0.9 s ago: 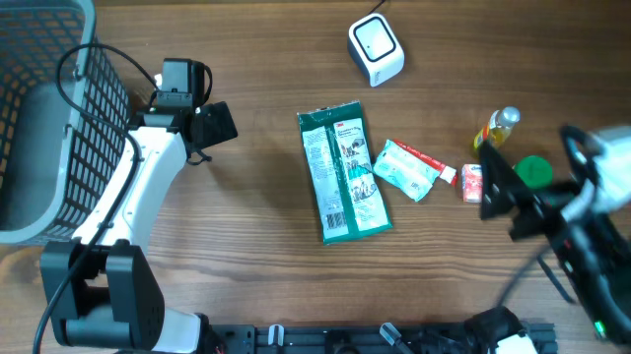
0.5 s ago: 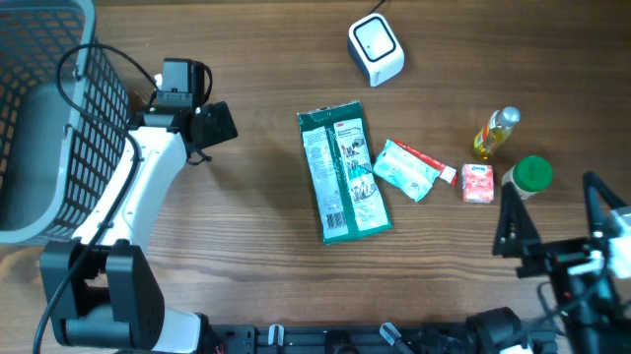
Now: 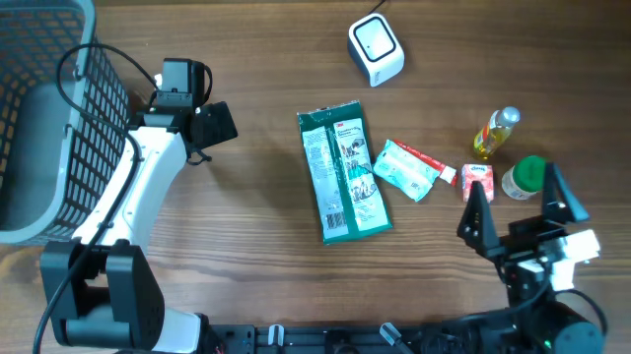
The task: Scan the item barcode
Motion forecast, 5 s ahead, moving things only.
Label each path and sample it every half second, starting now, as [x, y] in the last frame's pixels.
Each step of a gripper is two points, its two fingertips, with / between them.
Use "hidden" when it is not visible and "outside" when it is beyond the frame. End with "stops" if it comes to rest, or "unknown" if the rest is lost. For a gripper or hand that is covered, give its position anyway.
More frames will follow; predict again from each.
robot's left gripper: [175, 140]/[222, 125] [175, 140]/[222, 125] [175, 140]/[222, 125] [175, 140]/[222, 125] [175, 140]/[222, 125] [132, 115]/[188, 94] [100, 185]/[162, 164] [109, 177]/[168, 169] [121, 175]/[181, 189] [161, 173]/[211, 177] [173, 188]/[223, 187]
robot's right gripper: [477, 181]/[544, 165] [451, 179]/[505, 169] [439, 186]/[489, 179] stops

